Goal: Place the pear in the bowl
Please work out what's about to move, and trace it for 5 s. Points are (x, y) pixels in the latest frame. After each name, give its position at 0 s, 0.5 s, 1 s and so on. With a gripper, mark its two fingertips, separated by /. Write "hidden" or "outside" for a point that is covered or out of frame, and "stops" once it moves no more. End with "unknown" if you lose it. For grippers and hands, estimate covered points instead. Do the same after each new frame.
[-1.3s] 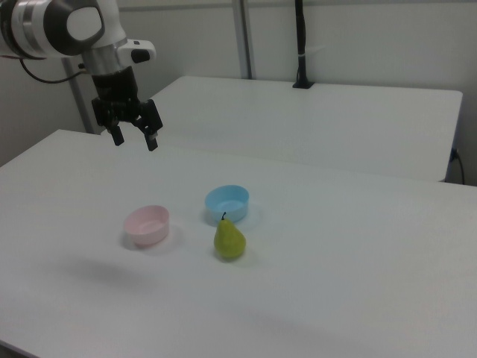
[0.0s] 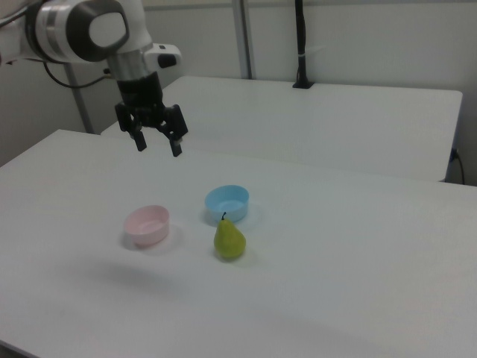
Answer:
green pear: (230, 239) (230, 239) (230, 239) (230, 239) (230, 239) (229, 239) (201, 218) (174, 198) (154, 189) (143, 194) (134, 200)
black robot gripper: (142, 149)/(177, 154) (169, 172)/(204, 177) (195, 194)/(231, 200) (203, 215)/(238, 220) (211, 233)/(243, 237) (212, 236)/(241, 239) (186, 217)/(213, 220) (159, 197)/(185, 201) (140, 188)/(164, 192) (129, 193)/(154, 197) (120, 199)/(144, 203)

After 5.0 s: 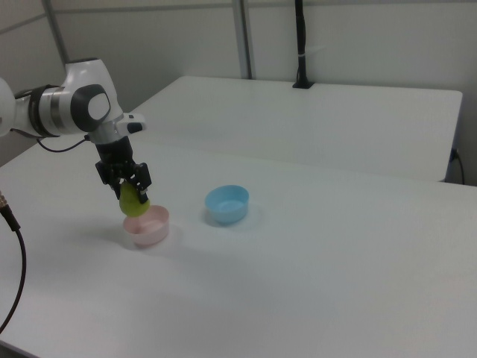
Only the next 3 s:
green pear: (133, 199) (140, 207) (146, 215) stops
black robot gripper: (120, 198)/(144, 202) (126, 206)/(150, 210) (133, 213)/(156, 218) (133, 210)/(159, 215) (129, 187)/(158, 192) (123, 158)/(155, 163) (124, 142)/(156, 151)

